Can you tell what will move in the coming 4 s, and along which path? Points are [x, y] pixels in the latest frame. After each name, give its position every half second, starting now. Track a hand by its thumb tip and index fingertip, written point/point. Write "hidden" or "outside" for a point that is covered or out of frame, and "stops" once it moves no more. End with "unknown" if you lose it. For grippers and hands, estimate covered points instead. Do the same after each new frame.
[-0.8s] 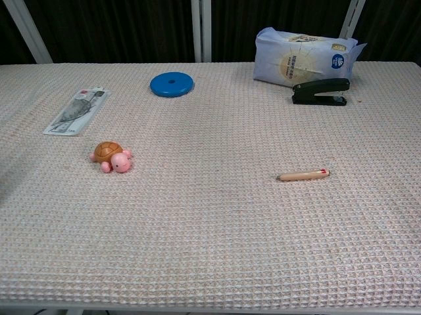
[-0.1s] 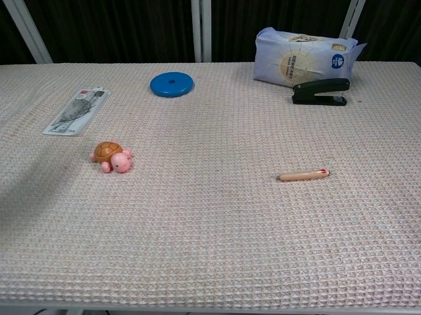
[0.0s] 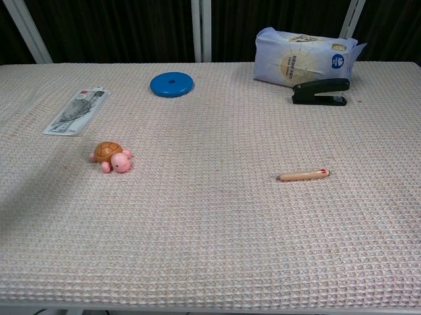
pink toy turtle with brown shell: [112, 157] [112, 157] [112, 157] [112, 159] [112, 161] [117, 161] stops
left robot hand: outside [75, 150]/[96, 121] [92, 159]/[112, 133] [101, 163]/[111, 144] [103, 165]/[110, 147] [103, 164]/[124, 135] [109, 161]/[121, 144] [112, 160]/[117, 150] [107, 159]/[124, 130]

